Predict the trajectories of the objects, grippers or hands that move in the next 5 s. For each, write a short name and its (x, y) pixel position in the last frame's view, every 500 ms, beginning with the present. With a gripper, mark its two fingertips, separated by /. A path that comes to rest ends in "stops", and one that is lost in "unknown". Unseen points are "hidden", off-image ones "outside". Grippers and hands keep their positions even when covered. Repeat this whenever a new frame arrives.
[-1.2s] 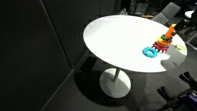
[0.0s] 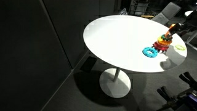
dark green ring: (167, 38) (167, 38) (167, 38) (167, 37) (167, 36) (169, 31) (170, 27) (175, 22) (181, 20) (188, 22) (189, 31)
gripper: (179, 36)/(167, 37) (176, 37)/(165, 38) (175, 37)/(164, 39) (172, 38)/(163, 40) (172, 37)/(164, 39) (173, 33)/(165, 34) (174, 29)/(166, 30) (180, 24)/(171, 25) (188, 22)/(178, 23) (196, 25)/(185, 25) (196, 33)/(186, 33)

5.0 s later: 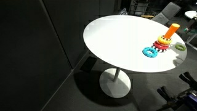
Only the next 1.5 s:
dark green ring: (189, 31) (187, 36) (184, 38) (179, 43)
gripper: (196, 33)/(186, 33) (194, 39)/(184, 39) (190, 40)/(180, 40) (188, 41)/(178, 41)

